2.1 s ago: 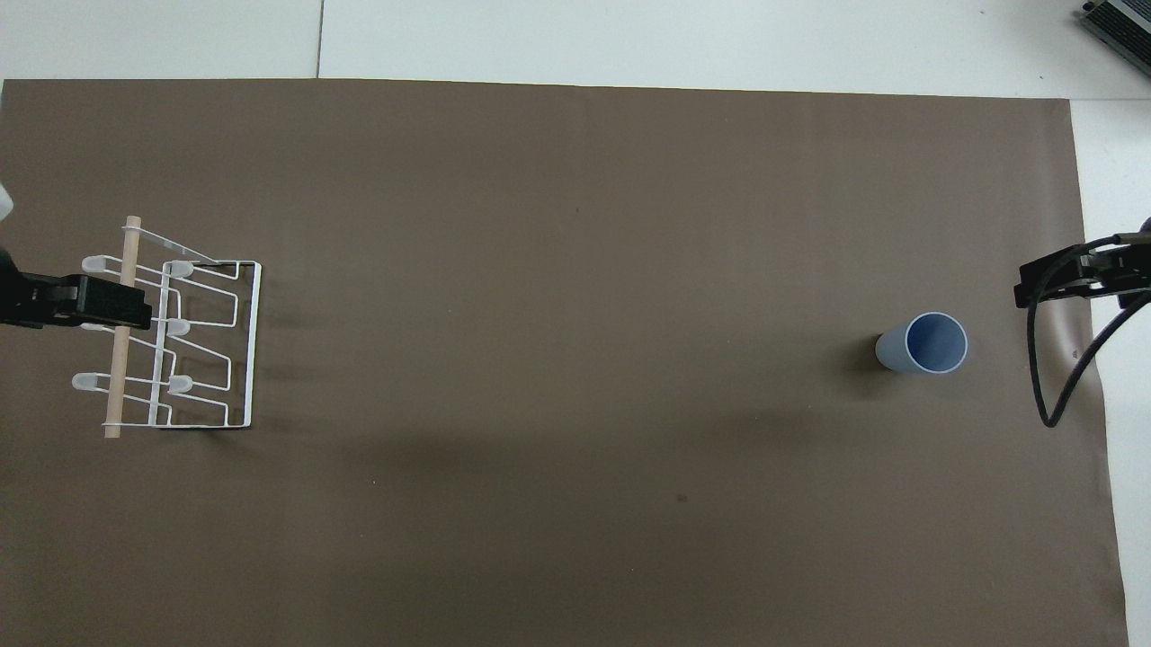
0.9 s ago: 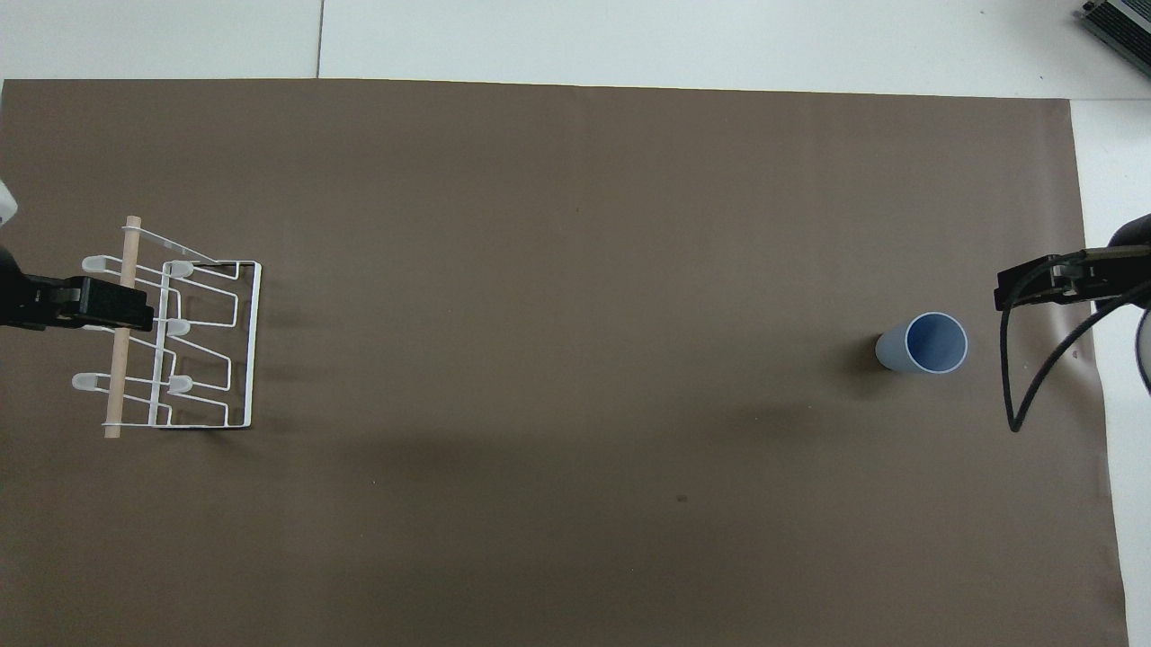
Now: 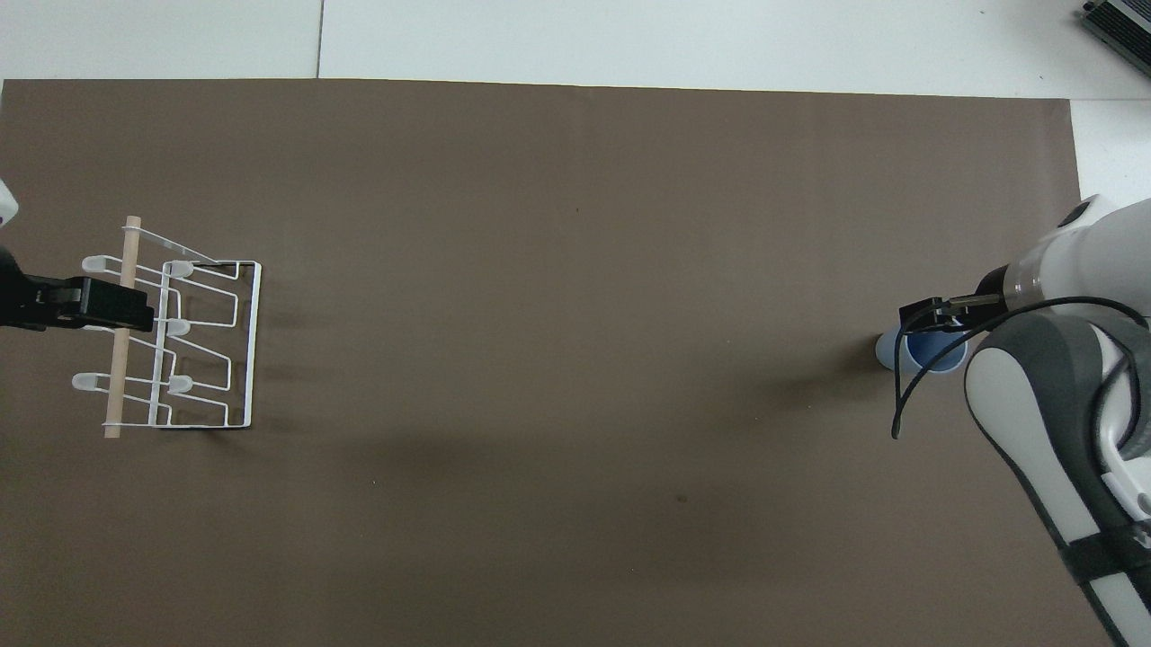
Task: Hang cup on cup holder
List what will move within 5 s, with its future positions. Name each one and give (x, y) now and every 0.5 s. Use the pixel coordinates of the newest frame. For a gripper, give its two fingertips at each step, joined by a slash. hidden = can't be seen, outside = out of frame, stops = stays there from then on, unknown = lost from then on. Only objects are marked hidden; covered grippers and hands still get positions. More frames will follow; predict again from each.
blue plastic cup: (923, 343) (923, 343) (923, 343) (923, 343) (923, 343) (923, 343) (921, 340) (915, 322) (906, 297) (876, 296) (803, 302)
robot's left gripper: (141, 317)/(40, 316) (141, 318)/(40, 317) (141, 319)/(39, 318) (141, 320)/(39, 319) (141, 320)/(39, 319) (141, 320)/(39, 319) (143, 320)/(43, 320) (151, 332)/(53, 330) (149, 361)/(50, 359) (201, 373)/(115, 411) (221, 333)/(174, 420)
robot's right gripper: (988, 321)/(910, 325) (954, 328)/(884, 332) (939, 341)/(871, 346) (924, 349)/(869, 352) (901, 351)/(886, 352) (895, 351)/(892, 351) (895, 351)/(892, 351) (880, 325)/(876, 325) (870, 299)/(866, 300) (841, 298)/(837, 299) (779, 313)/(775, 314)

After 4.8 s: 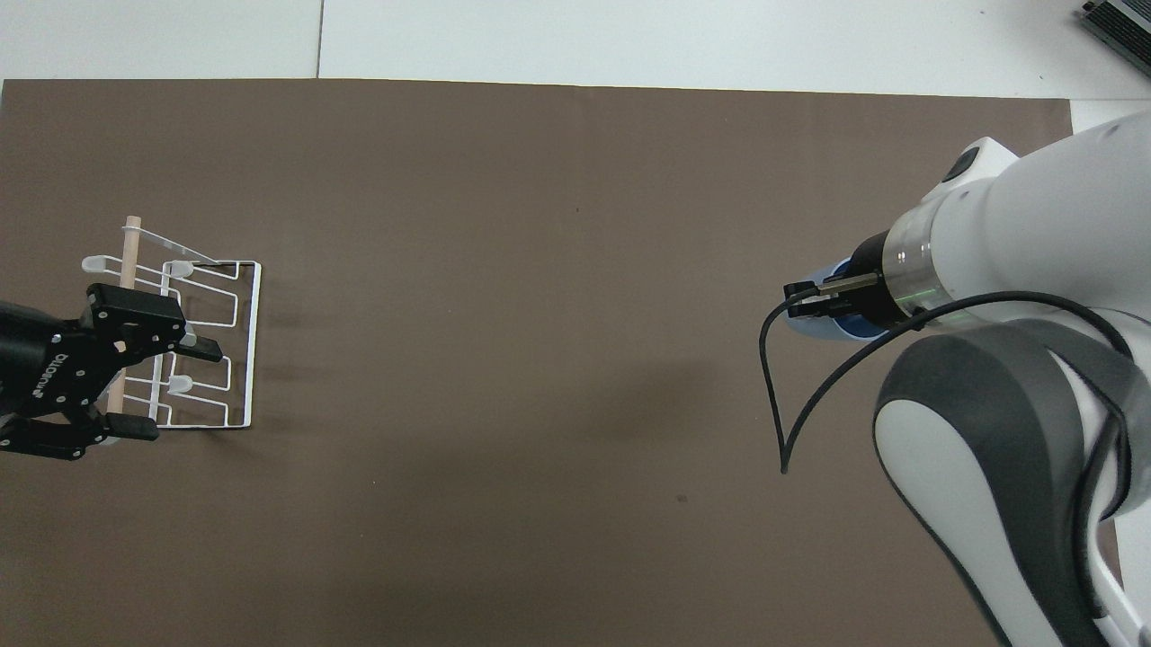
blue plastic cup: (843, 300) (741, 304) (596, 298) (517, 302) (449, 308) (420, 310) (414, 310) (412, 311) (417, 305) stops
robot's left gripper: (211, 355)/(148, 424) (230, 293)/(207, 397) (248, 258)/(243, 373) (323, 265)/(322, 376) (368, 282)/(362, 386) (358, 251)/(362, 357) (347, 241)/(352, 345) (361, 241)/(361, 339) (368, 232)/(372, 326) (380, 243)/(383, 315) (380, 243)/(383, 315)
robot's right gripper: (808, 307)/(804, 307) (716, 311)/(712, 311) (575, 304)/(570, 304) (471, 312)/(466, 312) (416, 308)/(411, 308) (387, 307)/(382, 306) (384, 308)/(379, 307) (383, 308)/(378, 307) (386, 305)/(381, 304) stops

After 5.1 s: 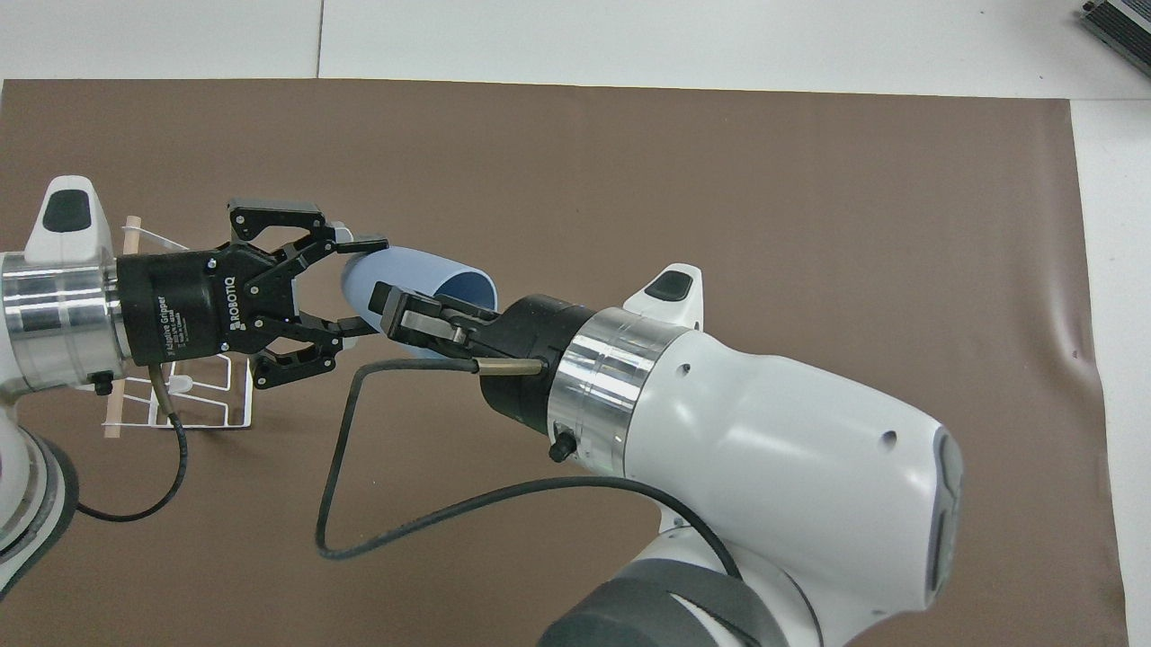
blue plastic cup: (421, 302) (415, 298) (389, 305) (347, 313) (261, 300) (187, 281) (165, 268) (158, 264) (166, 265) (175, 267) (185, 273)
robot's left gripper: (380, 243)/(383, 315) (378, 242)/(380, 314) (353, 244)/(352, 312) (301, 257)/(279, 315) (231, 246)/(190, 298) (147, 219)/(96, 268) (132, 198)/(76, 242) (138, 209)/(82, 248) (137, 209)/(83, 247) (146, 212)/(93, 250) (164, 228)/(114, 264)
robot's right gripper: (392, 300)/(381, 297) (428, 318)/(345, 297) (439, 323)/(344, 304) (547, 303)/(459, 328) (668, 337)/(588, 375) (788, 342)/(703, 366) (885, 356)/(790, 360) (943, 363)/(848, 361) (946, 393)/(856, 392) (971, 400)/(882, 399) (1001, 367)/(913, 367)

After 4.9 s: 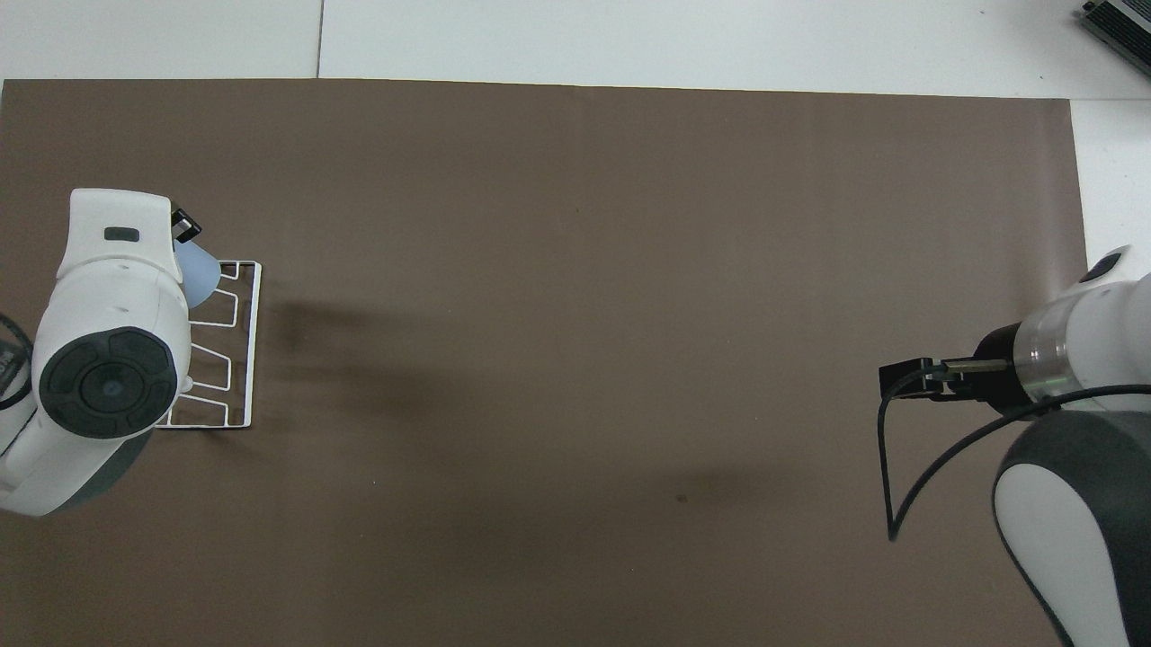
blue plastic cup: (182, 271) (216, 282) (207, 284) stops
robot's left gripper: (162, 226)/(111, 263) (185, 220)/(115, 269) (193, 207)/(122, 254) (159, 188)/(72, 233) (162, 227)/(74, 261) (124, 290)/(25, 292) (106, 306)/(0, 298) (138, 309)/(43, 303) (125, 311)/(26, 304) stops
robot's right gripper: (995, 369)/(907, 369) (1035, 351)/(950, 352) (1045, 344)/(961, 345) (1053, 330)/(966, 332) (1043, 341)/(956, 344) (1044, 342)/(956, 346) (1060, 339)/(970, 342) stops

